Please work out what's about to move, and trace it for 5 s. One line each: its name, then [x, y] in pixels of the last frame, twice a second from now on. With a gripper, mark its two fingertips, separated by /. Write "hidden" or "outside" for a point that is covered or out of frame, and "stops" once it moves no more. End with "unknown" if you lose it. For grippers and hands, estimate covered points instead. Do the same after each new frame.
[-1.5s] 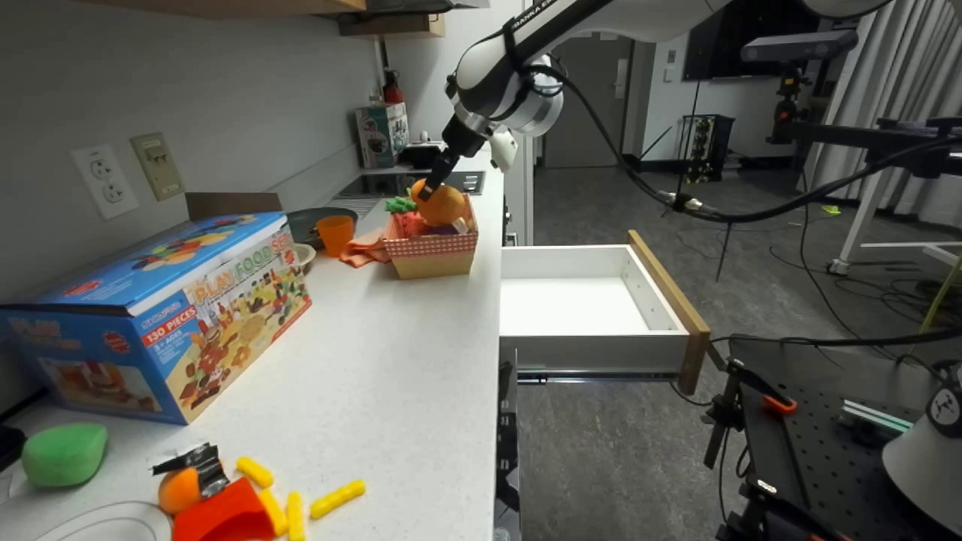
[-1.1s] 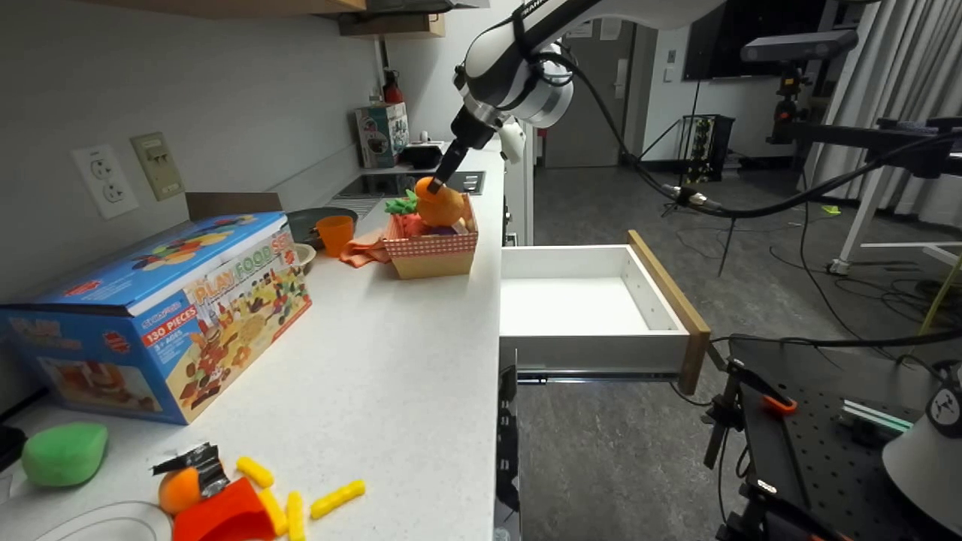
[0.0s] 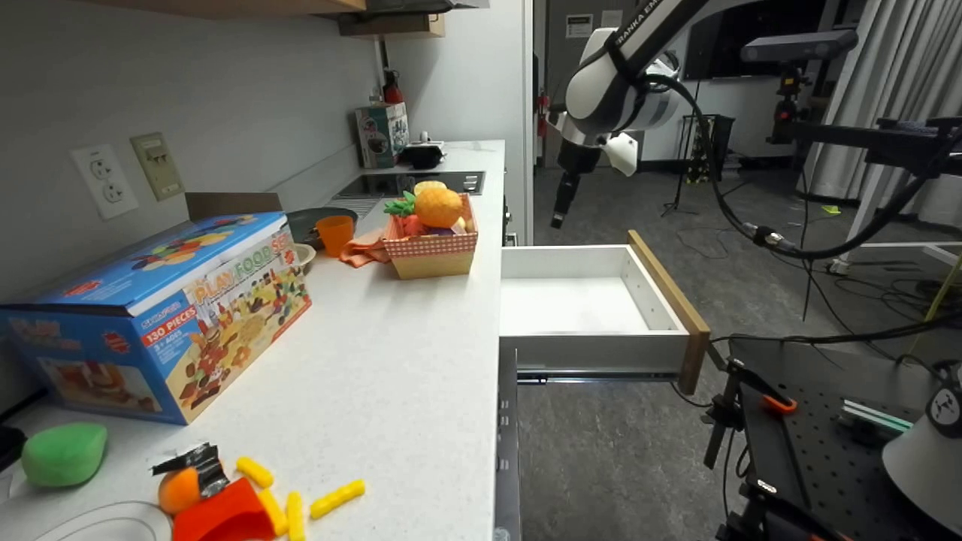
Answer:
white drawer with wooden front: [598, 308] [598, 308] [598, 308] [601, 308] [604, 308] [604, 308] [604, 308] [604, 308] [598, 308] [580, 308] [546, 308]
gripper: [560, 206]/[554, 225] [619, 244]/[613, 263] [661, 261]/[657, 280] [683, 272]/[680, 291] [690, 269]/[690, 288] [689, 269]/[692, 287] [693, 273]/[699, 291] [698, 271]/[704, 288] [682, 282]/[678, 298] [653, 286]/[643, 302] [616, 282]/[605, 298]

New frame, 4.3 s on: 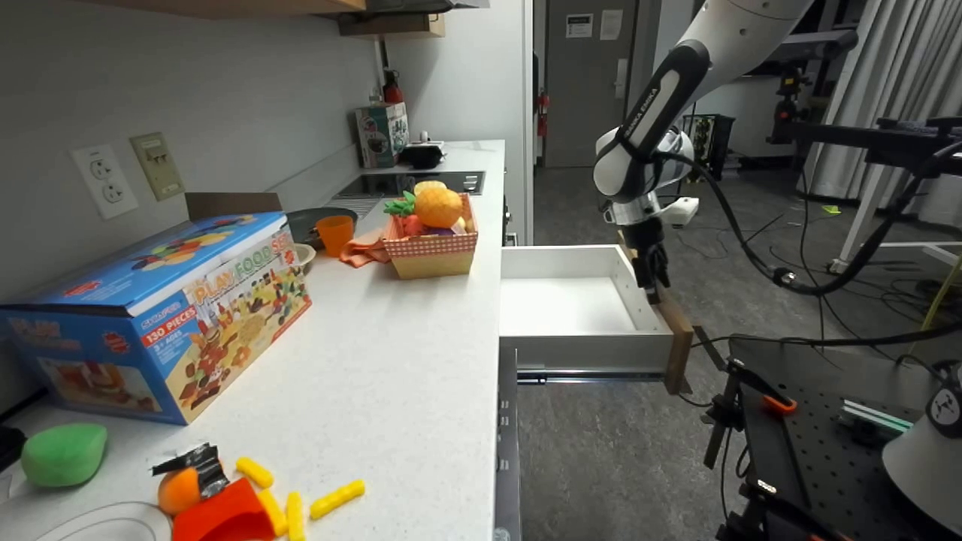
white drawer with wooden front: [588, 308] [563, 308] [511, 308] [496, 308] [481, 308] [476, 308] [472, 308] [452, 308] [444, 308] stops
gripper: [665, 286]/[656, 301] [627, 282]/[616, 299] [574, 273]/[562, 287] [531, 250]/[521, 262] [562, 274]/[560, 287] [564, 275]/[558, 293] [547, 277]/[538, 296] [525, 264]/[514, 283] [519, 256]/[507, 274] [517, 225]/[505, 245] [514, 191]/[502, 215]

